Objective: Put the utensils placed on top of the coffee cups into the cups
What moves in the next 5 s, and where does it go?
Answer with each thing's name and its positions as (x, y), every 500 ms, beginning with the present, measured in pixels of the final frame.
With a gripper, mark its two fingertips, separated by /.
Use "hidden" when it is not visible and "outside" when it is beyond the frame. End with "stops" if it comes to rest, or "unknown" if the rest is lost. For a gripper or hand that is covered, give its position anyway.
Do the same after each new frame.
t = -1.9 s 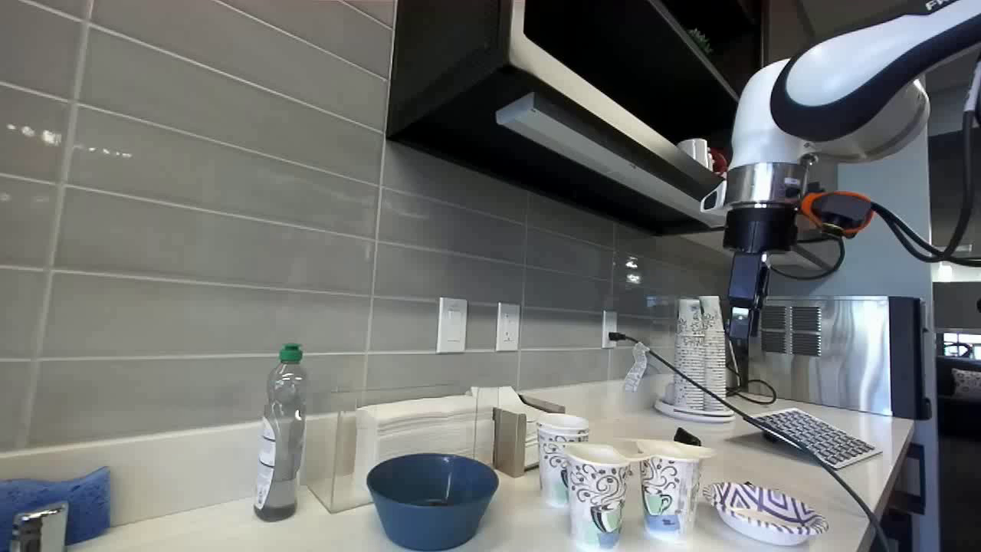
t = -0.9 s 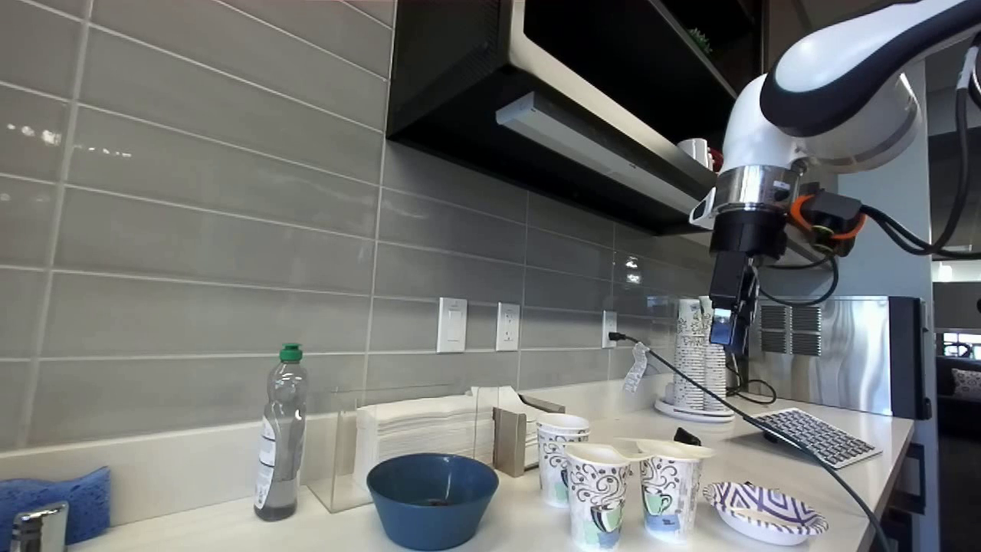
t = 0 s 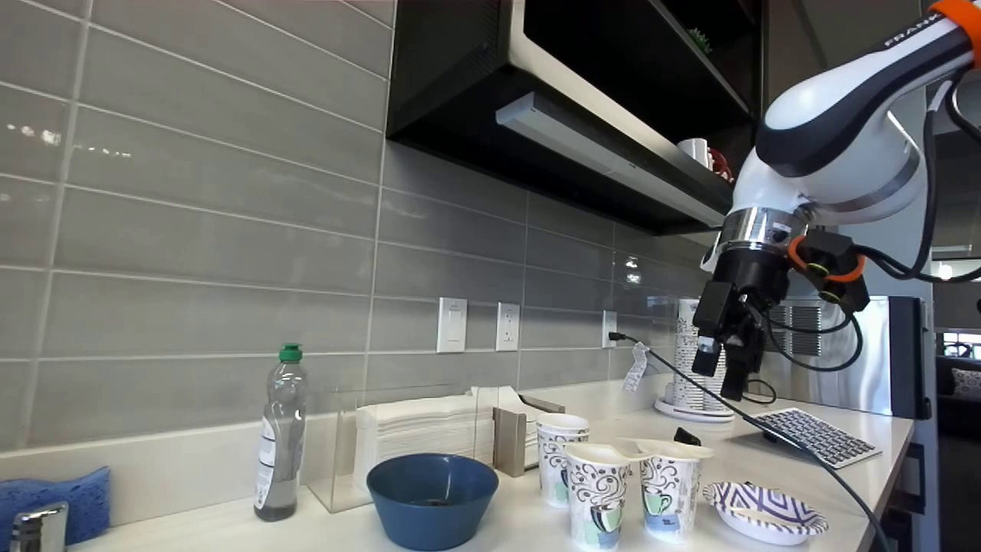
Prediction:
gripper: (731, 398)/(705, 377) (718, 423)/(679, 385) (694, 445)/(650, 404) (695, 447)/(648, 407) (691, 457)/(640, 417) (680, 465)/(627, 422) (669, 470)/(619, 431) (665, 466)/(619, 430) (660, 464)/(623, 435) (655, 462)/(627, 440) (642, 453)/(640, 451)

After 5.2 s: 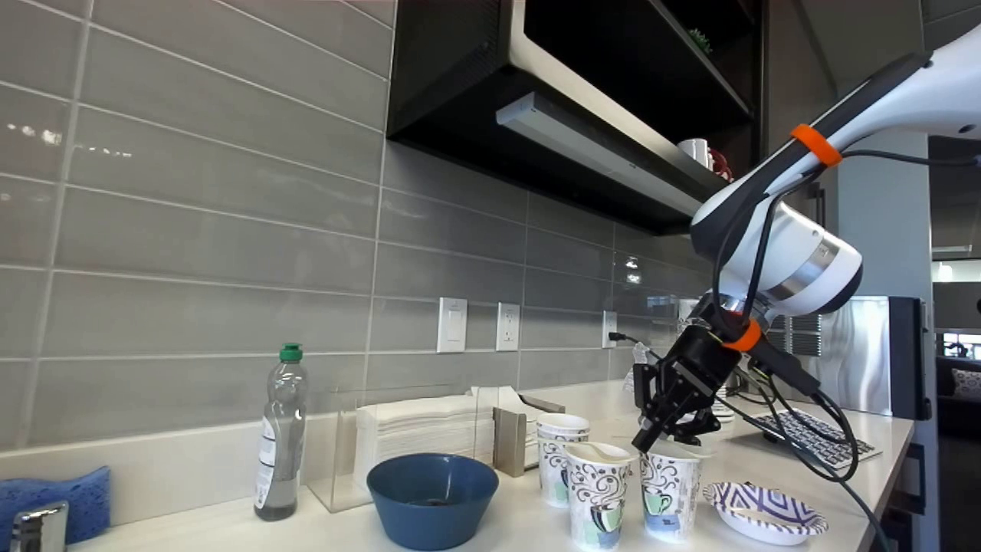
gripper: (642, 452)/(641, 452) (649, 454)/(631, 440) (644, 423)/(604, 402) (610, 408)/(574, 398) (593, 427)/(570, 431) (586, 428)/(565, 433) (573, 432)/(552, 442) (567, 433)/(549, 447) (561, 445)/(551, 454) (554, 445)/(551, 447) (547, 432)/(544, 434)

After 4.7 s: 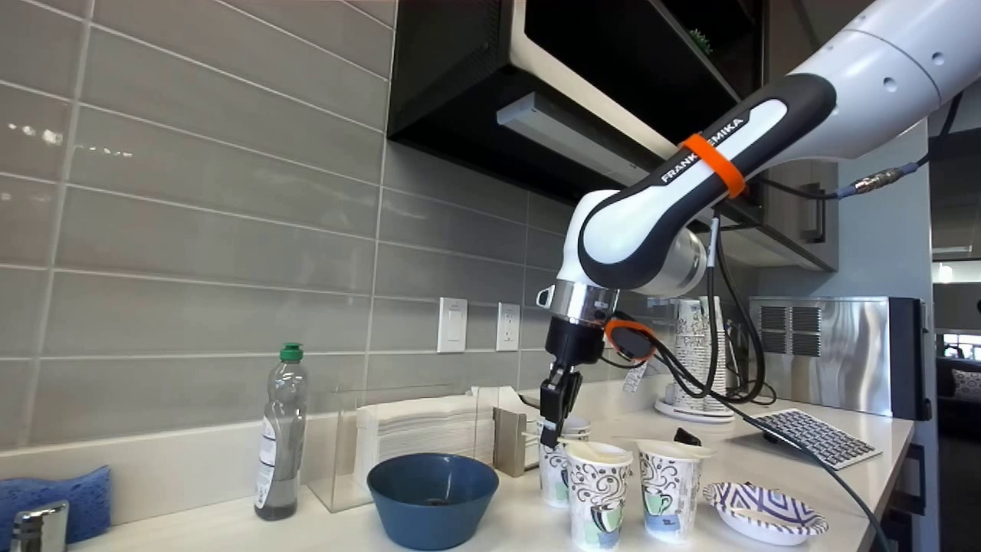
gripper: (551, 442)/(549, 444) (546, 430)/(543, 432) (553, 431)/(549, 432) (559, 430)/(556, 431) (552, 416)/(549, 417) (548, 417)/(545, 418) (553, 416)/(542, 418) (563, 408)/(540, 413) (572, 403)/(551, 409) (611, 401)/(596, 412) (644, 388)/(634, 398)

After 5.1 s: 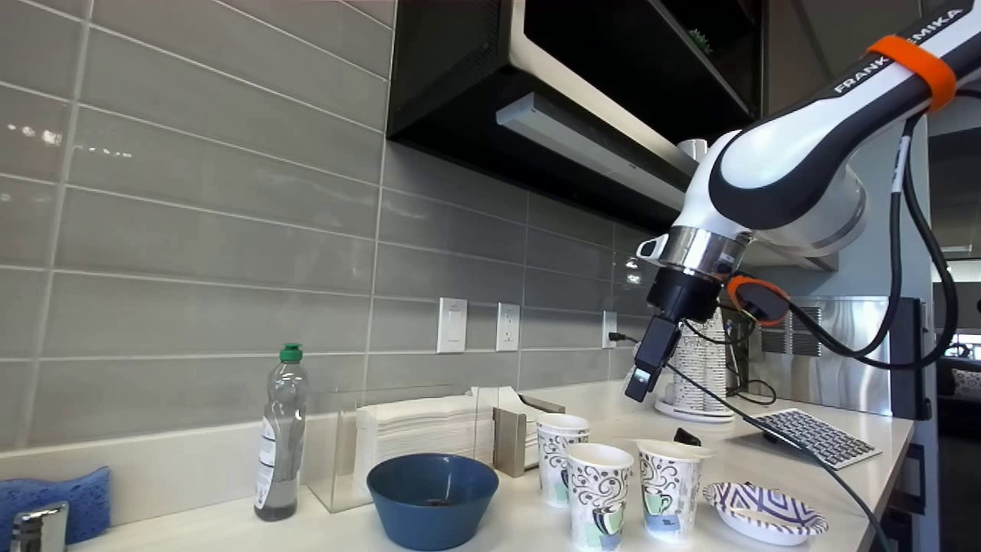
gripper: (645, 389)/(634, 398) (654, 396)/(642, 404) (666, 420)/(656, 430) (667, 433)/(657, 445) (661, 437)/(652, 447) (658, 433)/(649, 443) (658, 436)/(650, 446) (659, 438)/(651, 448) (657, 445)/(654, 449) (659, 445)/(658, 447) (670, 437)/(668, 440)

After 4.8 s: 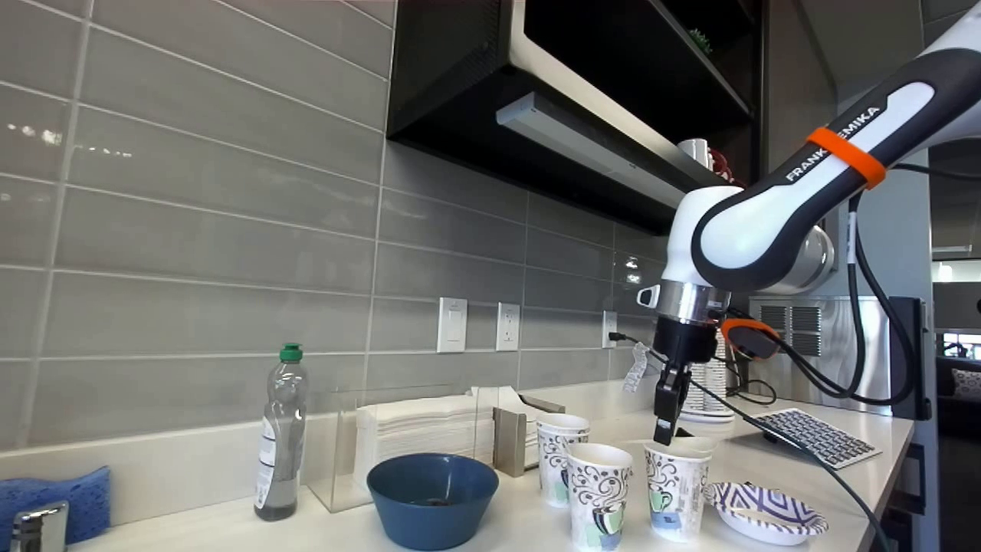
cream plastic utensil: (674, 443) (683, 436) (686, 431) (687, 427) (691, 421) (692, 417) (690, 414) (699, 401) (710, 398) (706, 413) (694, 435)
gripper: (664, 440)/(663, 442) (674, 434)/(673, 438) (677, 430)/(676, 434) (676, 425)/(675, 429) (679, 421)/(679, 426) (682, 415)/(683, 420) (676, 412)/(677, 417) (675, 402)/(676, 407) (701, 399)/(703, 404) (692, 415)/(695, 420) (691, 424)/(697, 431)

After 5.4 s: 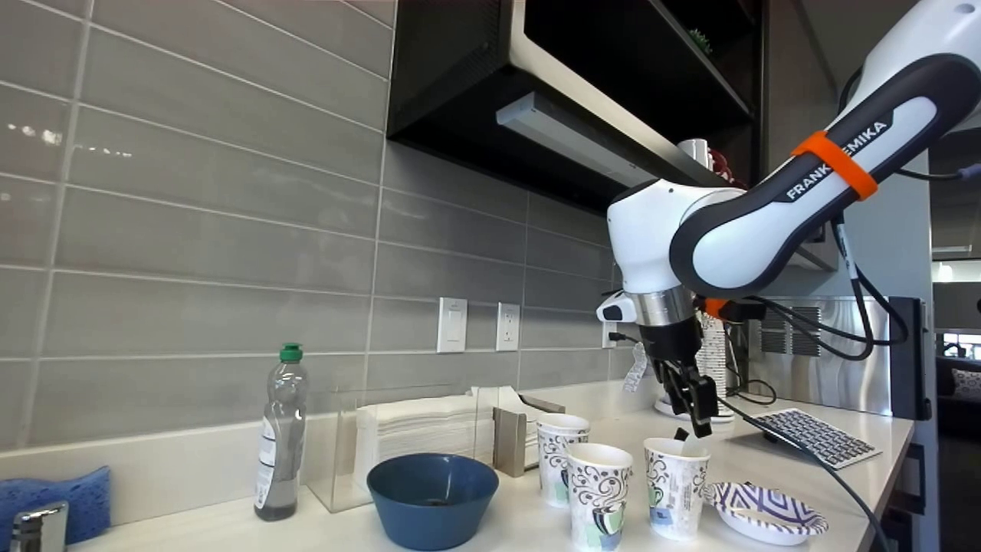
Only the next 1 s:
gripper: (682, 411)/(702, 432) (682, 381)/(704, 407) (686, 348)/(687, 362)

